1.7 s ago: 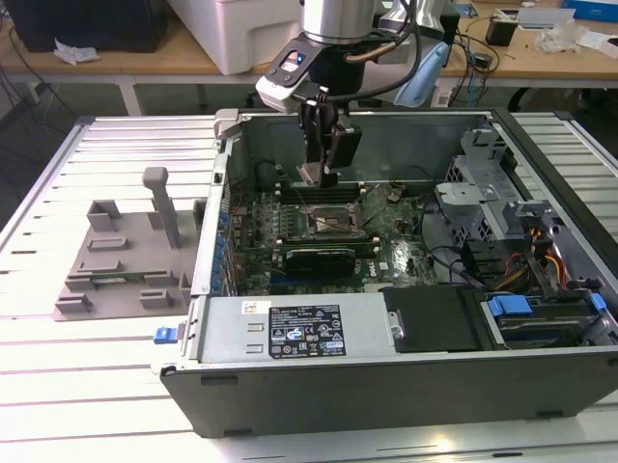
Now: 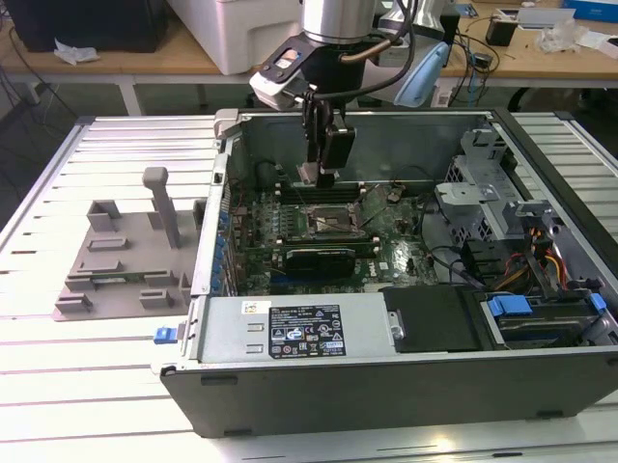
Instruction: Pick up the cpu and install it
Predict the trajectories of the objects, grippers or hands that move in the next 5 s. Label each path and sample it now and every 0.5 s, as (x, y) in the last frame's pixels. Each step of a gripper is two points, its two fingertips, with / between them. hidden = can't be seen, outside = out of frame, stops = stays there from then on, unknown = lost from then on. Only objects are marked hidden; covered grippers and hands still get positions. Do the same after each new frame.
square silver CPU: (318, 173) (318, 173) (318, 172) (318, 172) (318, 172) (319, 171) (322, 171) (327, 174) (329, 176) stops
gripper: (323, 185)/(315, 166) (322, 185)/(315, 166) (321, 185)/(315, 166) (320, 185)/(316, 166) (318, 185)/(316, 166) (320, 182)/(317, 163) (323, 183)/(320, 164) (330, 188)/(326, 168) (331, 190)/(327, 171) stops

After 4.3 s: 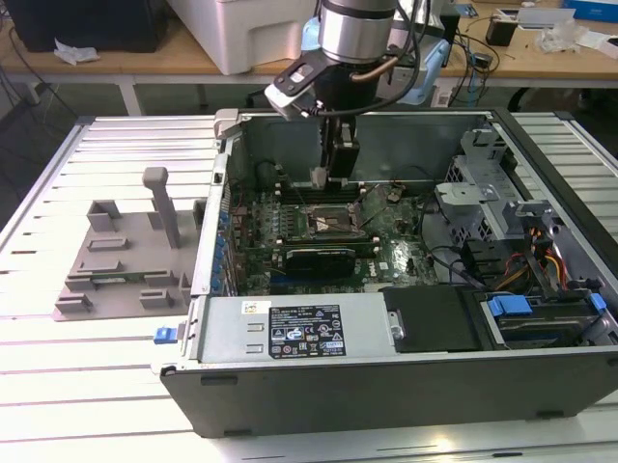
square silver CPU: (330, 177) (330, 179) (330, 181) (330, 183) (330, 185) (330, 186) (330, 187) (330, 189) stops
gripper: (331, 191)/(327, 171) (331, 192)/(327, 173) (331, 194)/(328, 174) (331, 195)/(328, 176) (331, 197)/(328, 177) (331, 199)/(327, 179) (331, 200)/(327, 180) (331, 202)/(327, 182) stops

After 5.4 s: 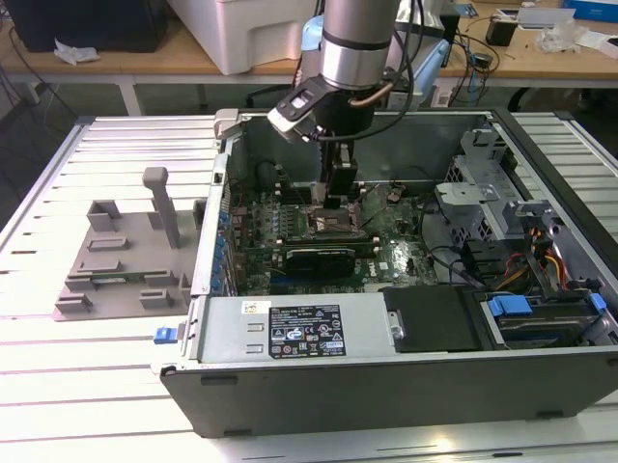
square silver CPU: (329, 193) (328, 195) (329, 197) (330, 200) (331, 205) (332, 210) (333, 214) stops
gripper: (330, 206)/(327, 186) (330, 207)/(326, 188) (331, 209)/(327, 190) (331, 212)/(328, 193) (331, 217)/(328, 198) (333, 223)/(329, 204) (334, 227)/(330, 208) stops

